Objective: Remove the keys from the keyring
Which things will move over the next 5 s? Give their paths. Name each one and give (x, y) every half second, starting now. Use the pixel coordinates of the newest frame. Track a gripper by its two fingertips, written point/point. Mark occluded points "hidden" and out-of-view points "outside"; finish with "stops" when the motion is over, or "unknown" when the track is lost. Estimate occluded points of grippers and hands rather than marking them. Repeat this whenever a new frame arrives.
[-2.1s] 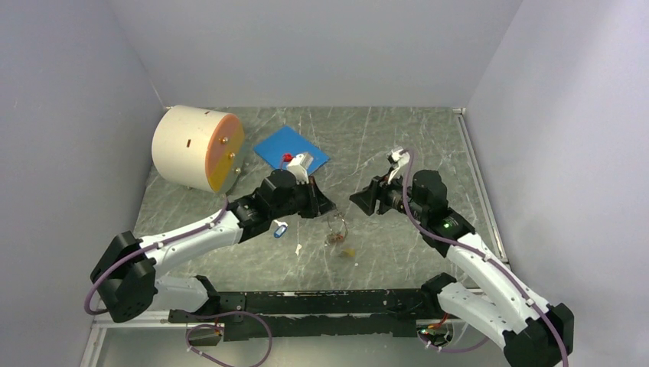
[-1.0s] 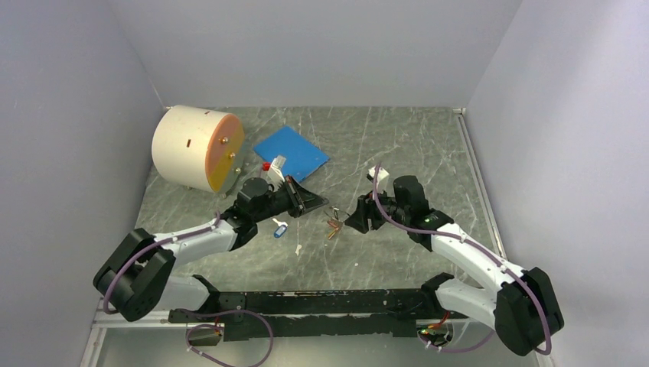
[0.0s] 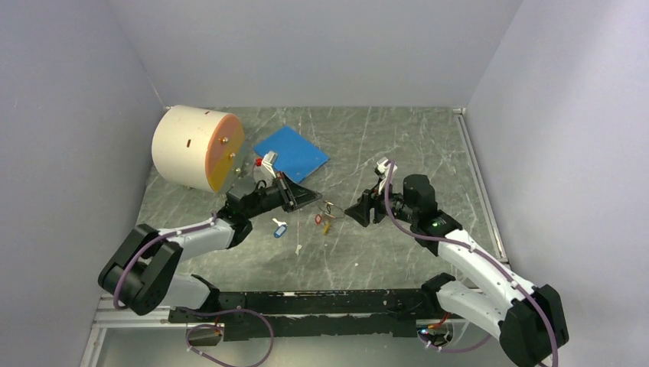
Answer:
robot's right gripper: (345, 210)/(357, 200) (341, 213)/(351, 204) (342, 209)/(351, 198) (333, 216)/(340, 208) (328, 216)/(333, 210) (327, 210)/(333, 204) (330, 212)/(336, 207) (331, 216)/(338, 210) (327, 212)/(333, 207) stops

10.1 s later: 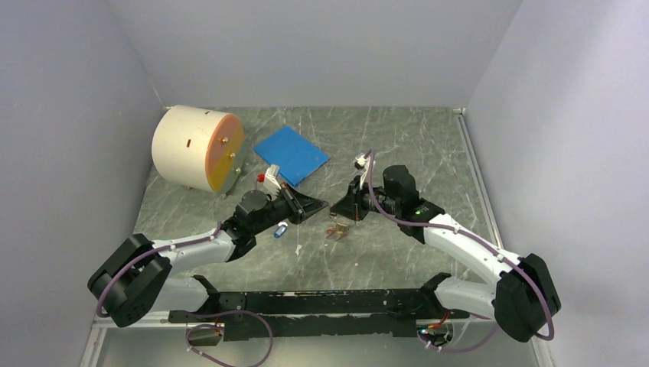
metal keyring with tagged keys: (339, 227) (346, 227) (355, 227) (352, 230) (351, 232) (351, 232) (350, 233) stops
robot's left gripper: (327, 203)/(327, 203) (327, 205)/(327, 205) (318, 197)/(319, 197) (325, 200)/(328, 201) (337, 218)/(340, 219) (331, 214)/(335, 215) (331, 214)/(334, 214) (333, 217)/(336, 217) stops
robot's right gripper: (332, 207)/(333, 206) (334, 208)/(335, 207) (346, 209)/(347, 207) (343, 219)/(343, 217) (341, 222)/(342, 220) (341, 222)/(342, 220) (340, 223)/(341, 221) (339, 222)/(340, 220) (340, 221)/(341, 219) (340, 220)/(341, 216) (339, 221)/(341, 214)

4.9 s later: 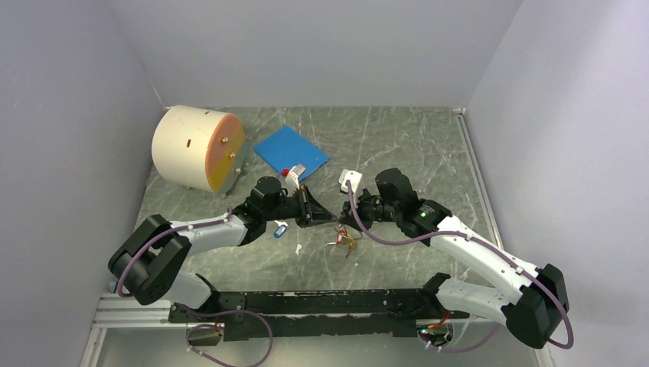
robot's left gripper: (336, 218)/(336, 218) (333, 216)/(333, 216) (333, 215)/(333, 215) (333, 215)/(333, 215) (332, 216)/(332, 216) (332, 215)/(332, 215) (332, 215)/(332, 215) (332, 214)/(332, 214) (332, 211)/(332, 211) (333, 207)/(333, 207) (325, 200)/(329, 202)

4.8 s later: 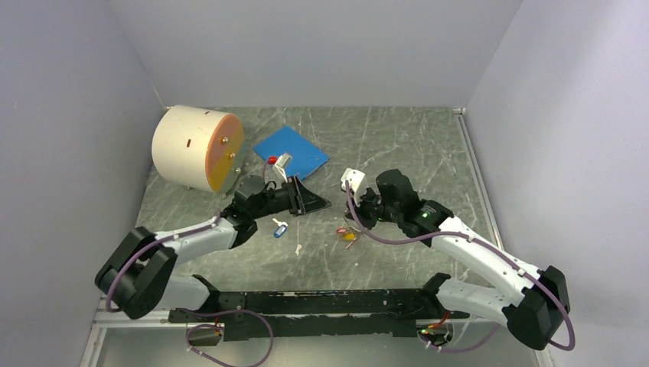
metal keyring with tagged keys: (351, 229) (352, 233) (350, 238) (347, 246) (348, 253) (349, 243) (351, 243) (353, 242) (351, 235) (349, 241) (350, 241)
robot's left gripper: (328, 204)/(330, 203) (321, 203)/(326, 210) (330, 215)/(332, 227) (336, 229)/(336, 239) (337, 237)/(337, 238) (332, 228)/(332, 228) (326, 227)/(326, 227) (326, 232)/(326, 232) (324, 228)/(328, 238) (327, 209)/(334, 220) (330, 222)/(337, 235)
robot's right gripper: (346, 214)/(347, 212) (344, 222)/(344, 220) (341, 229)/(341, 227) (338, 237)/(338, 234) (341, 234)/(341, 232) (342, 234)/(342, 231) (345, 231)/(345, 228) (345, 226)/(346, 223) (346, 221)/(346, 218) (345, 227)/(346, 225) (343, 226)/(344, 224)

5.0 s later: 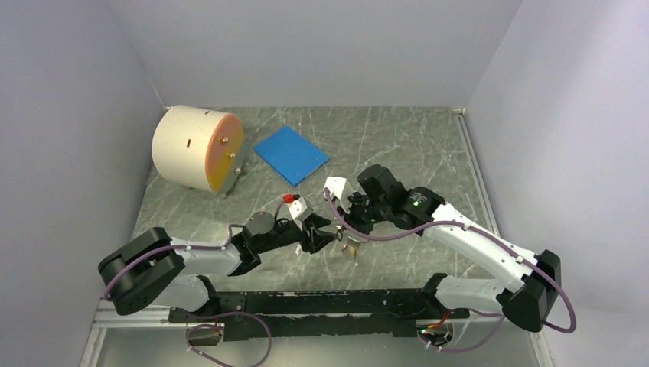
metal keyring with tagged keys: (350, 241) (351, 242) (353, 239) (356, 239) (359, 241) (361, 240) (362, 240) (362, 240) (366, 243) (364, 241) (359, 236)
robot's left gripper: (331, 222)/(338, 235) (341, 226)/(342, 230) (337, 229)/(337, 229) (335, 229)/(335, 229) (342, 234)/(342, 234) (341, 231)/(341, 231) (342, 231)/(342, 231) (345, 233)/(345, 233) (351, 237)/(351, 237) (351, 238)/(351, 238) (354, 248)/(354, 248)
robot's right gripper: (343, 226)/(344, 224) (343, 227)/(344, 225) (347, 225)/(348, 223) (349, 222)/(350, 220) (351, 223)/(352, 221) (354, 220)/(355, 219) (355, 220)/(356, 218) (355, 219)/(357, 217) (358, 222)/(359, 221) (359, 222)/(360, 220) (358, 210)/(360, 209)

